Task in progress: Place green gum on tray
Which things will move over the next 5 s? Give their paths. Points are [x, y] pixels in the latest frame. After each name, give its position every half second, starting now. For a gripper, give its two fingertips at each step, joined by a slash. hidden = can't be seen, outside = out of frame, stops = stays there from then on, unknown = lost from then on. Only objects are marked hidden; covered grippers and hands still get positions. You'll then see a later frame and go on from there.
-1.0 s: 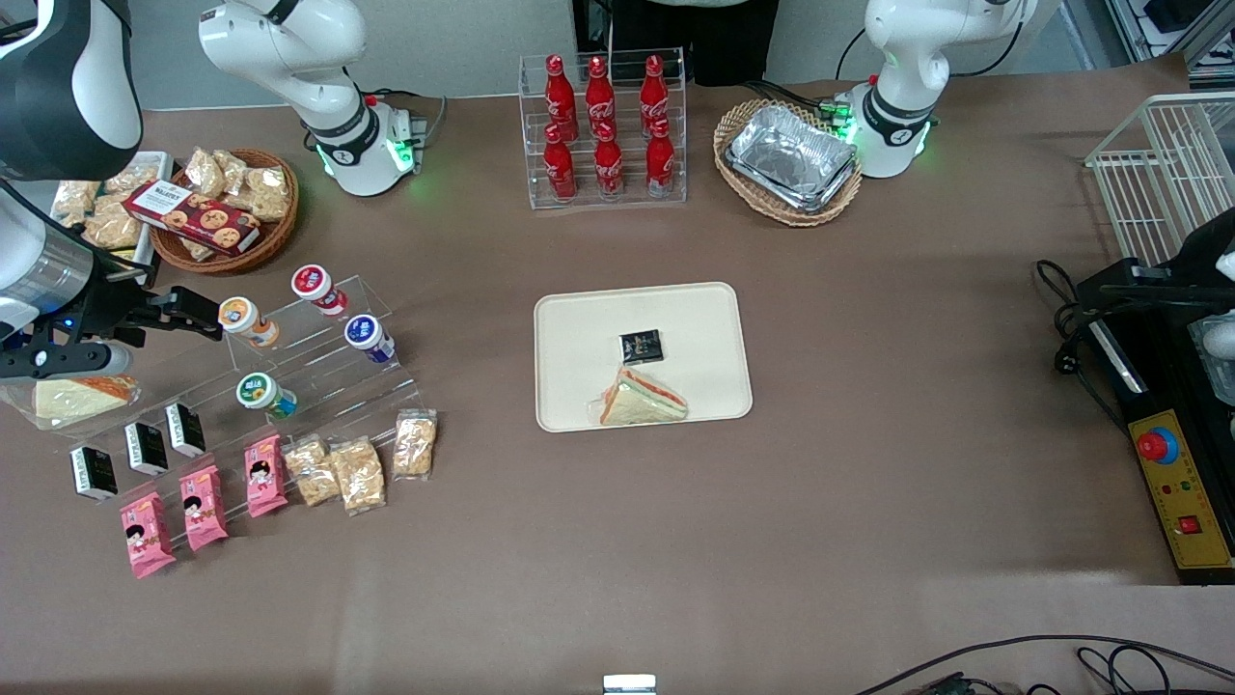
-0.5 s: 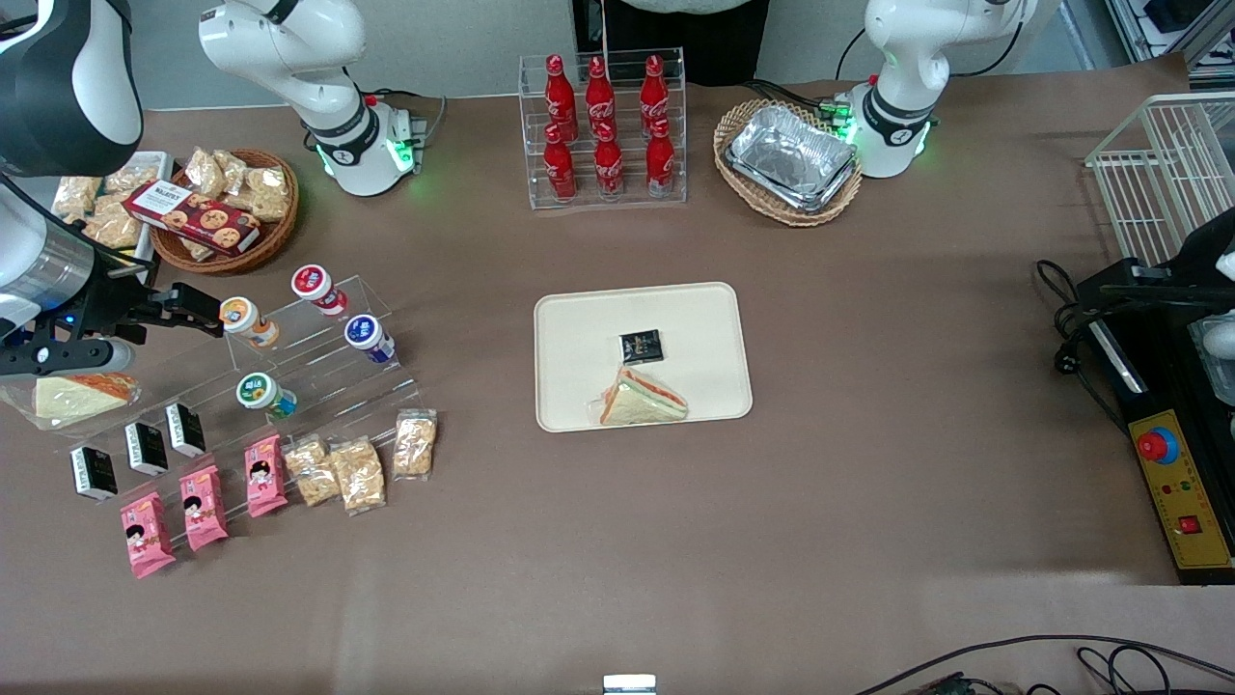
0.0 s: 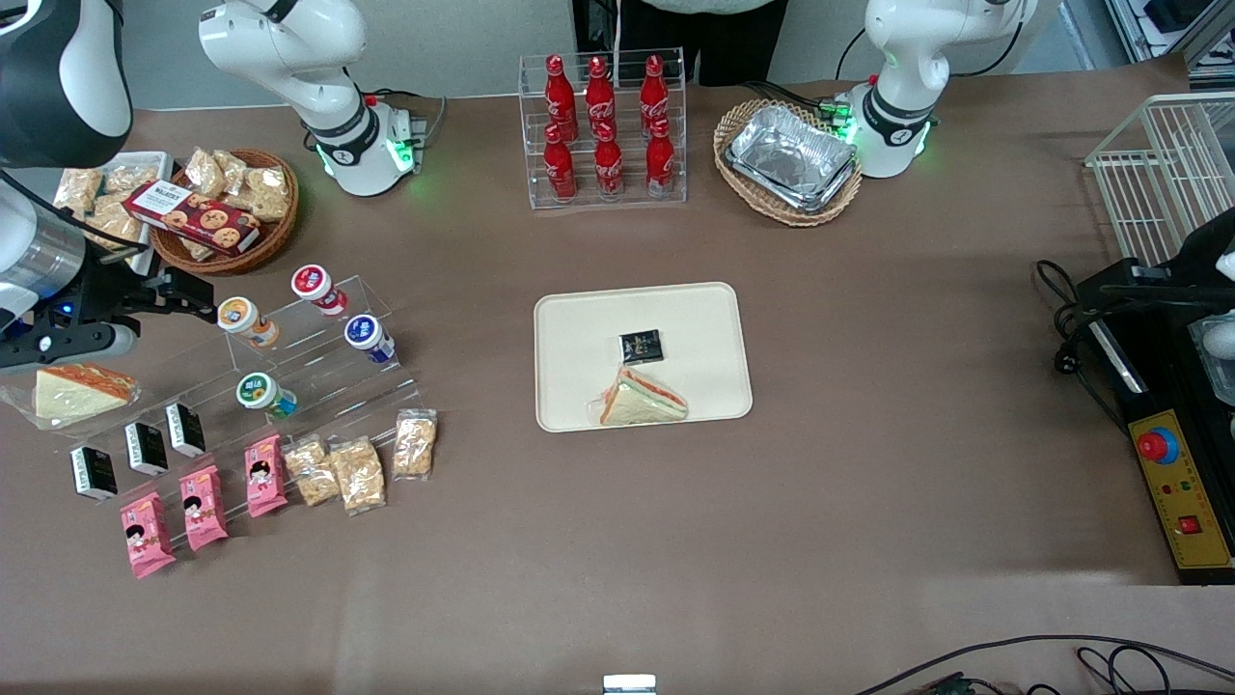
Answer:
green gum bottle: [266, 396] [266, 396] [266, 396] [266, 396] [266, 396] [266, 396] [268, 396] [271, 396] [236, 375] [216, 329] [367, 281]
gripper: [142, 329]/[213, 315] [110, 322]/[179, 309] [112, 331]/[181, 316] [172, 372]/[234, 358] [213, 390]/[270, 378] [233, 396]/[287, 384] [244, 395]/[290, 384] [253, 395]/[286, 387] [215, 374]/[251, 365] [174, 319]/[217, 307] [337, 269]/[380, 264]

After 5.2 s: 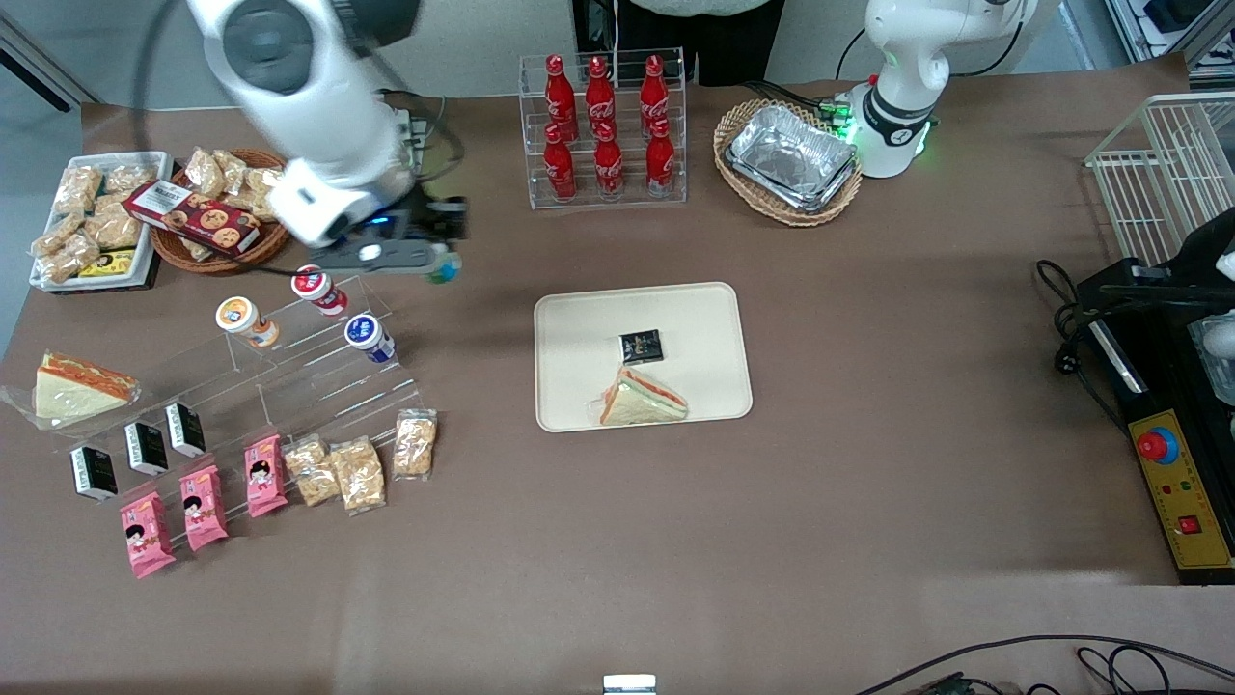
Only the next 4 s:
green gum bottle: [436, 263] hidden hidden hidden hidden hidden [562, 309] stops
gripper: [406, 246]/[448, 245] [524, 272]/[562, 274] [544, 288]/[577, 290] [543, 295]/[574, 296] [548, 304]/[578, 305] [548, 304]/[579, 306] [539, 305]/[587, 308] [430, 277]/[491, 282] [229, 319]/[295, 316]

